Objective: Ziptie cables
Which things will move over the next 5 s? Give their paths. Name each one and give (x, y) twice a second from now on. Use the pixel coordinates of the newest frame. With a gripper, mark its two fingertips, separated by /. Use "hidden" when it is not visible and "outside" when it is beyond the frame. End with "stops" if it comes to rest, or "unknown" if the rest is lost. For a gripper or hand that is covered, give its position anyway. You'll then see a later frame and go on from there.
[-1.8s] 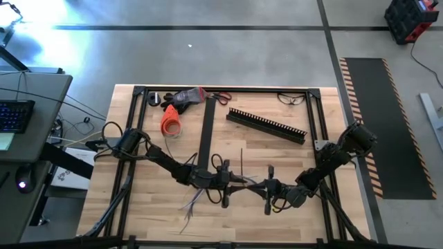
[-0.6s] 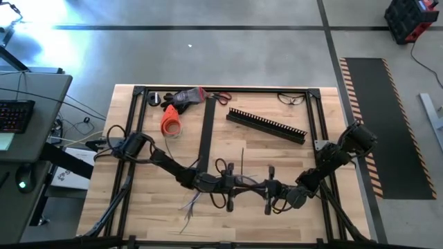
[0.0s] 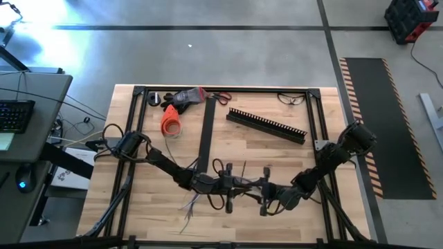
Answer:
robot's left gripper: (252, 188)/(252, 188) (251, 189)/(251, 189) (248, 188)/(248, 188) (248, 187)/(248, 187) (248, 187)/(248, 187) (246, 186)/(247, 190) (239, 186)/(240, 192) (242, 186)/(243, 191) (242, 192)/(242, 192) (242, 193)/(242, 193) (243, 197)/(243, 197)
robot's right gripper: (243, 192)/(244, 186) (246, 186)/(247, 181) (255, 194)/(255, 189) (241, 194)/(242, 189) (238, 190)/(238, 189) (238, 189)/(238, 189) (238, 189)/(238, 189) (238, 191)/(238, 191) (238, 192)/(238, 192) (238, 192)/(238, 192) (248, 193)/(250, 184)

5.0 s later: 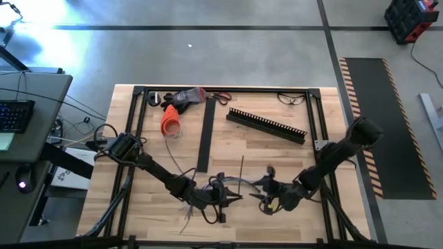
black zip tie: (240, 176) (241, 174) (240, 175) (241, 176) (243, 178) (245, 182) (246, 183) (246, 184) (245, 183) stops
robot's right gripper: (248, 193)/(250, 184) (245, 161)/(249, 154) (238, 159)/(243, 151) (240, 159)/(241, 156) (240, 158)/(240, 158) (244, 171)/(244, 171) (248, 171)/(248, 171) (245, 177)/(245, 177) (244, 177)/(244, 177) stops

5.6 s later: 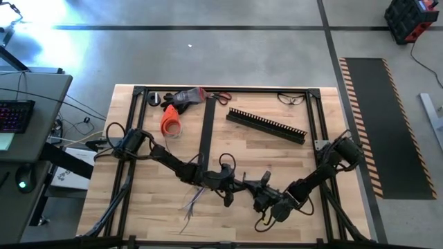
robot's left gripper: (246, 187)/(246, 187) (246, 187)/(246, 187) (245, 187)/(245, 187) (245, 187)/(245, 187) (245, 188)/(245, 188) (246, 186)/(246, 186) (246, 185)/(246, 185) (246, 184)/(246, 184) (245, 184)/(245, 184) (238, 185)/(238, 185) (237, 186)/(237, 186)
robot's right gripper: (243, 183)/(243, 183) (242, 187)/(242, 187) (242, 187)/(243, 182) (243, 180)/(244, 176) (242, 175)/(242, 175) (243, 179)/(243, 179) (243, 185)/(243, 185) (247, 188)/(248, 181) (249, 187)/(251, 178) (252, 186)/(254, 178) (251, 205)/(251, 195)

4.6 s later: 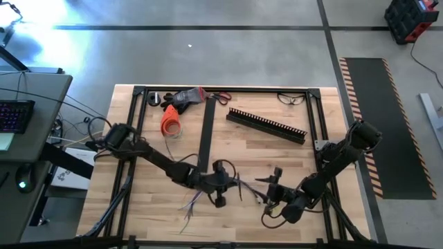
robot's left gripper: (237, 185)/(237, 185) (237, 186)/(237, 186) (237, 191)/(237, 191) (238, 183)/(236, 185) (232, 194)/(230, 196) (238, 170)/(236, 172) (237, 187)/(235, 189) (231, 193)/(228, 195) (233, 198)/(225, 202) (244, 200)/(235, 205) (244, 185)/(236, 190)
robot's right gripper: (252, 189)/(254, 181) (251, 207)/(251, 197) (251, 207)/(251, 197) (245, 198)/(246, 189) (243, 192)/(245, 184) (245, 186)/(249, 179) (251, 183)/(254, 176) (249, 190)/(253, 183) (246, 201)/(250, 195) (240, 202)/(245, 195) (240, 200)/(242, 198)

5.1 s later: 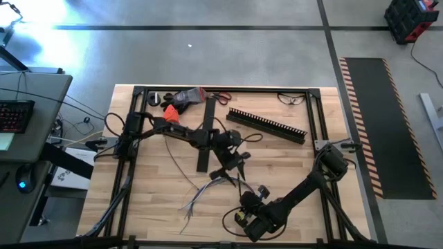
robot's left gripper: (244, 182)/(236, 188) (242, 188)/(234, 192) (241, 185)/(233, 189) (241, 191)/(235, 194) (241, 194)/(236, 197) (239, 194)/(239, 194) (241, 182)/(241, 182) (240, 185)/(240, 185) (240, 185)/(239, 185) (239, 185)/(239, 185) (240, 181)/(240, 181)
robot's right gripper: (239, 200)/(241, 198) (238, 195)/(238, 195) (239, 195)/(239, 195) (238, 195)/(238, 195) (238, 194)/(238, 194) (238, 195)/(238, 195) (242, 202)/(242, 202) (239, 195)/(243, 191) (238, 191)/(244, 185) (240, 187)/(242, 185) (242, 192)/(242, 192)

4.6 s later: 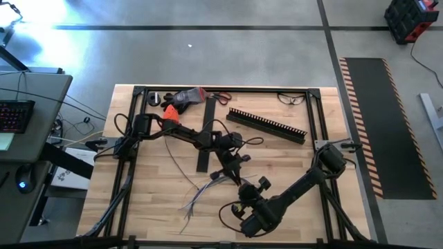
robot's left gripper: (240, 185)/(239, 185) (240, 180)/(240, 180) (240, 181)/(239, 181) (240, 182)/(239, 182) (240, 182)/(239, 182) (240, 177)/(240, 177) (239, 176)/(239, 176) (238, 181)/(238, 182) (237, 183)/(237, 183) (237, 184)/(237, 184) (239, 177)/(238, 177)
robot's right gripper: (240, 187)/(241, 186) (243, 195)/(243, 195) (245, 199)/(245, 199) (240, 189)/(247, 184) (241, 184)/(246, 180) (243, 191)/(243, 191) (244, 202)/(244, 202) (236, 188)/(243, 182) (236, 187)/(244, 181) (238, 184)/(241, 181) (243, 195)/(243, 195)

